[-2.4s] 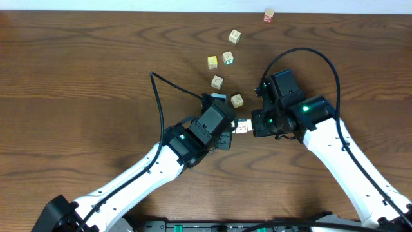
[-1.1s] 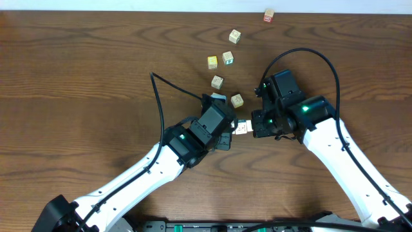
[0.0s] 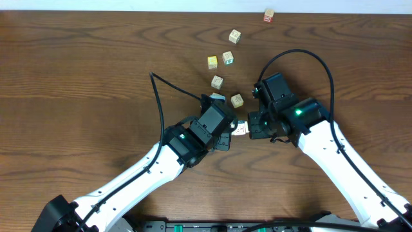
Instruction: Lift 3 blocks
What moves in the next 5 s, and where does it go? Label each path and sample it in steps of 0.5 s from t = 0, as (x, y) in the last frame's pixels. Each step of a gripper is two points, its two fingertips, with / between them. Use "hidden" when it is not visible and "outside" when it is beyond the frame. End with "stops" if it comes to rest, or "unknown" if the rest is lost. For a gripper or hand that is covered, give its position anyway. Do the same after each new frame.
wooden block with yellow side: (239, 129) (239, 130) (238, 131) (238, 131) (239, 131) (240, 131) (240, 131) (240, 133) (240, 134) stops
white wooden picture block: (250, 128) (250, 128) (249, 129) (249, 130) (250, 130) (251, 130) (250, 131) (250, 132) (250, 134) stops

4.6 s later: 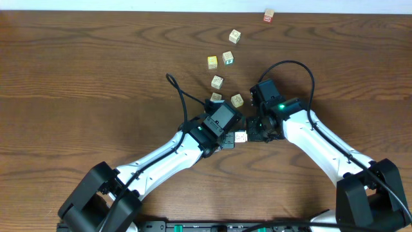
robot's left gripper: (225, 133)/(226, 133) (225, 135)/(226, 135) (227, 137)/(228, 137) (225, 141)/(226, 141) (222, 143)/(223, 143) (219, 135)/(220, 135) (194, 100)/(196, 100) (112, 111)/(124, 109) (88, 125)/(109, 120) (49, 116)/(105, 101) (21, 105)/(82, 91)
robot's right gripper: (254, 134)/(254, 134) (253, 135)/(253, 135) (256, 136)/(256, 136) (253, 139)/(253, 139) (252, 140)/(252, 140) (259, 138)/(259, 138) (260, 108)/(265, 107) (293, 96)/(311, 95) (323, 141)/(365, 140) (318, 135)/(359, 134) (317, 136)/(360, 135)

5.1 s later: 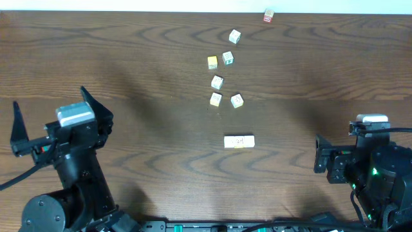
robot's left gripper: (19, 103)/(80, 90) (2, 113)/(65, 99) outside/(25, 145) outside/(15, 166) outside/(35, 171) outside/(36, 170) (5, 195)/(54, 167) (32, 178)/(76, 156) (54, 179)/(94, 163) (56, 183)/(95, 167) (54, 161)/(93, 143)
robot's right gripper: (317, 136)/(360, 135) (316, 137)/(362, 136) (316, 138)/(362, 136) (319, 135)/(366, 134) (327, 129)/(377, 128) (325, 146)/(374, 133) (325, 178)/(369, 168) (329, 170)/(375, 169) (321, 171)/(362, 168) (321, 178)/(361, 174) (321, 181)/(361, 176)

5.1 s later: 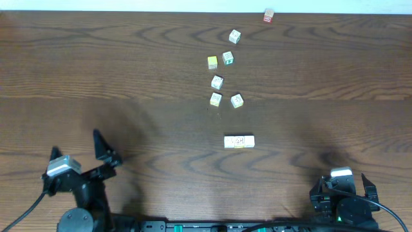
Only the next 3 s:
robot's left gripper: (56, 148)/(95, 132) (83, 145)/(108, 128) (82, 144)/(112, 128) stops
robot's right gripper: (321, 181)/(361, 176) (321, 181)/(361, 176) (321, 181)/(361, 176) (323, 183)/(363, 179) (335, 142)/(379, 150) (315, 125)/(352, 130) (308, 129)/(344, 134)

